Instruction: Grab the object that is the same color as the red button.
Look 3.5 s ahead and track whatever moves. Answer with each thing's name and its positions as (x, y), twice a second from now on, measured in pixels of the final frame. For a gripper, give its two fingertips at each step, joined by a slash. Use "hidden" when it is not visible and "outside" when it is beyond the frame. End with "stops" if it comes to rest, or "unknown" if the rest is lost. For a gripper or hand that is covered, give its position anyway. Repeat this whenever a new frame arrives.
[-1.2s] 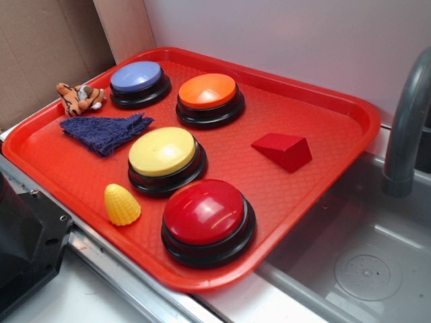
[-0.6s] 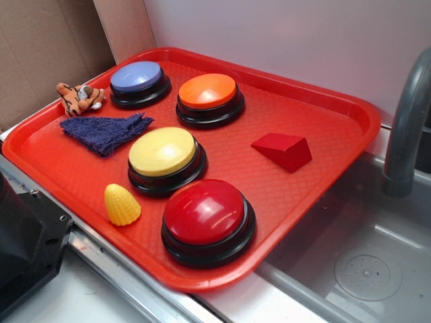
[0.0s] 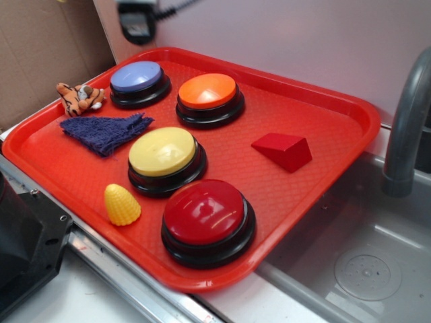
red wedge block: (286, 151) (286, 151) (286, 151) (286, 151) (286, 151) (286, 151) (199, 82) (113, 12)
robot's right gripper: (168, 2)/(158, 41) (270, 50)/(232, 92) (287, 101)/(248, 135) (302, 123)/(267, 157) (315, 136)/(281, 169) (320, 150)/(295, 174) (234, 79)/(228, 101) outside/(139, 9)

